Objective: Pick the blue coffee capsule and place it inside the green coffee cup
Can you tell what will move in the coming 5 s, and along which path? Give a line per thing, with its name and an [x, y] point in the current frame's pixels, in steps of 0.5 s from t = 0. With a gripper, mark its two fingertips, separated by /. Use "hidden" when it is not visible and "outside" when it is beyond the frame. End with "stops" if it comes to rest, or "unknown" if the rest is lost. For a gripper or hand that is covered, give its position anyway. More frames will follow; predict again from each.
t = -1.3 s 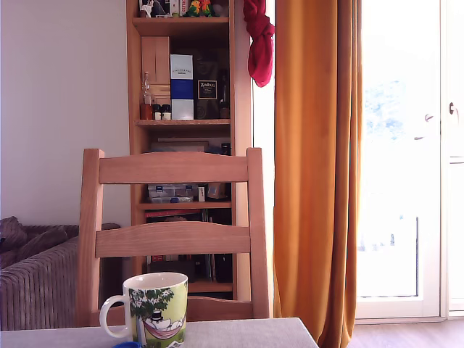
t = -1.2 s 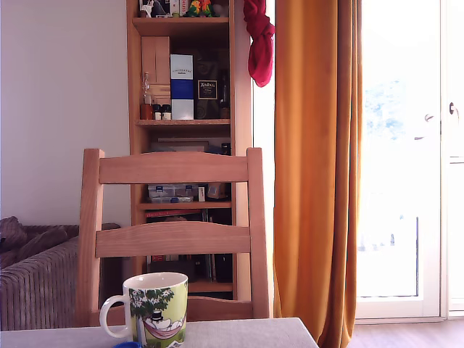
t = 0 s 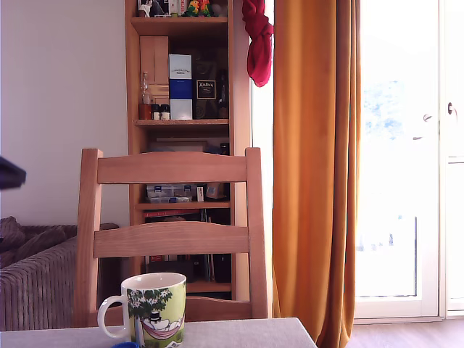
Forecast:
blue coffee capsule: [126, 347] [126, 347] [126, 347] [126, 347] [126, 347] [126, 347] [151, 316] [193, 266] [176, 249] [147, 258] hidden
gripper: [18, 178]/[19, 177] [36, 274]/[60, 258] [82, 306]/[131, 296] [106, 327]/[156, 321] outside outside outside [194, 308]/[217, 295] [179, 248]/[199, 238] [146, 265]/[168, 259] [136, 272]/[169, 264]

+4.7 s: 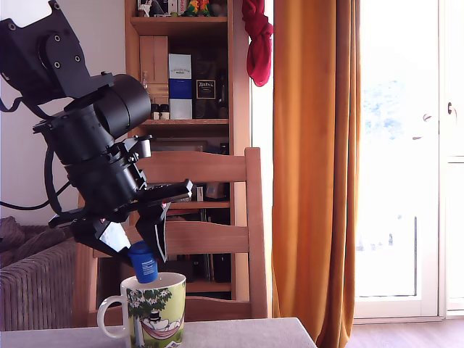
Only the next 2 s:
gripper: [143, 268]/[165, 263] [138, 270]/[167, 265] [121, 196]/[123, 196] [76, 156]/[76, 156] [24, 134]/[24, 134]

